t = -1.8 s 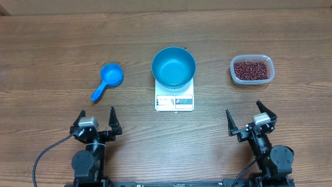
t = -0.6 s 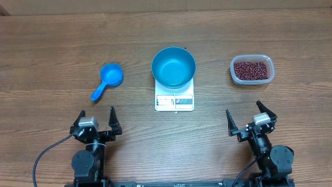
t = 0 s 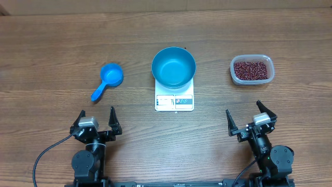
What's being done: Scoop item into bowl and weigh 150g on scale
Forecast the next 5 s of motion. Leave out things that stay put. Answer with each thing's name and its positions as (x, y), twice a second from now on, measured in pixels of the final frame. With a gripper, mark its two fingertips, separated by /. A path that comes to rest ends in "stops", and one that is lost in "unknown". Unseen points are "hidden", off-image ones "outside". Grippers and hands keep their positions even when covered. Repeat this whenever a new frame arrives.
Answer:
robot's left gripper: (85, 111)/(112, 108) (85, 111)/(112, 108) (85, 111)/(112, 108) (87, 111)/(114, 108) (89, 110)/(116, 109) (83, 107)/(113, 107) (90, 90)/(120, 93) (96, 59)/(122, 70) (95, 55)/(114, 62) (99, 65)/(112, 70) (103, 71)/(114, 76)

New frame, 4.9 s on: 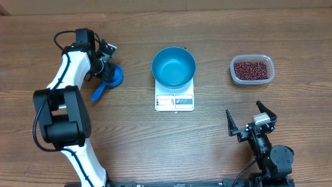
blue plastic scoop: (108, 79) (110, 80) (110, 68) (109, 48) (121, 43) (141, 49) (154, 47) (161, 45) (165, 44) (168, 46) (172, 47)
robot's left gripper: (102, 71)/(114, 76) (108, 73)/(109, 73) (104, 64)/(104, 64) (103, 47)/(103, 46) (102, 51)/(102, 51) (130, 53)/(130, 53) (144, 53)/(144, 53) (152, 50)/(152, 50) (154, 51)/(154, 51) (159, 57)/(160, 57) (164, 60)/(164, 59)
robot's right gripper: (228, 111)/(256, 102) (228, 111)/(256, 102) (228, 111)/(256, 102) (228, 111)/(256, 102) (228, 111)/(256, 102) (223, 113)/(250, 101) (220, 115)/(243, 99) (210, 87)/(224, 75) (200, 64)/(207, 62) (181, 58)/(188, 60) (183, 55)/(187, 57)

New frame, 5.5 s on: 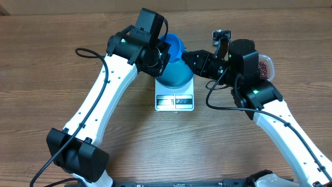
blue plastic scoop: (175, 49) (178, 50) (180, 51) (183, 51) (196, 55) (222, 56) (243, 57) stops
robot's left gripper: (166, 61)/(166, 61) (166, 61)/(167, 61) (162, 74)/(172, 47) (157, 72)/(169, 46) (147, 60)/(167, 43) (164, 67)/(165, 67) (176, 87)/(176, 87) (181, 100)/(182, 100) (180, 99)/(180, 99) (179, 102)/(179, 102) (178, 101)/(178, 101)
robot's right gripper: (184, 56)/(187, 57) (185, 57)/(186, 57) (186, 57)/(186, 57) (191, 57)/(191, 57) (203, 59)/(203, 59) (237, 59)/(237, 59) (249, 62)/(249, 62) stops

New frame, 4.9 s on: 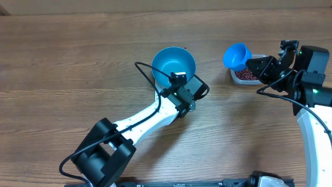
robot's left gripper: (179, 99)/(179, 99) (178, 100)/(178, 100) (178, 99)/(178, 99) (178, 101)/(178, 101) (178, 101)/(178, 101) (178, 100)/(178, 100) (186, 101)/(186, 101) (182, 91)/(182, 91) (165, 98)/(166, 98) (158, 101)/(158, 101) (147, 102)/(147, 102)

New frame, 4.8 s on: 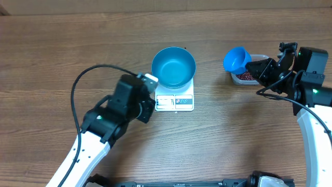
blue plastic scoop: (241, 61) (242, 61) (242, 61) (242, 61) (242, 62) (243, 63) (253, 59) (276, 44) (284, 44) (276, 53) (268, 63)
robot's left gripper: (148, 99)/(148, 99) (144, 109)/(144, 109) (141, 107)/(144, 109) (134, 101)/(154, 116) (136, 96)/(155, 113) stops
robot's right gripper: (248, 66)/(248, 66) (248, 66)/(248, 66) (248, 66)/(248, 66) (248, 66)/(248, 66) (248, 66)/(248, 66) (248, 66)/(248, 66) (255, 67)/(255, 67) (285, 46)/(285, 46) (287, 46)/(287, 46) (274, 57)/(274, 57) (266, 66)/(266, 66)

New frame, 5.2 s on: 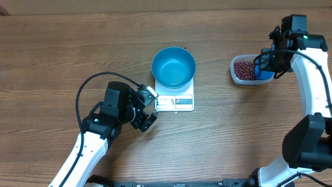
blue plastic scoop: (265, 66) (264, 66) (264, 65) (263, 65) (262, 68) (263, 66) (260, 64) (259, 66) (258, 65) (253, 65) (250, 66)
robot's right gripper: (266, 67)/(266, 67) (259, 72)/(259, 72) (259, 73)/(259, 73) (261, 71)/(261, 71) (260, 73)/(260, 73) (263, 72)/(263, 72) (262, 67)/(262, 67) (259, 69)/(259, 69) (260, 71)/(260, 71) (250, 75)/(250, 75) (245, 74)/(245, 74)

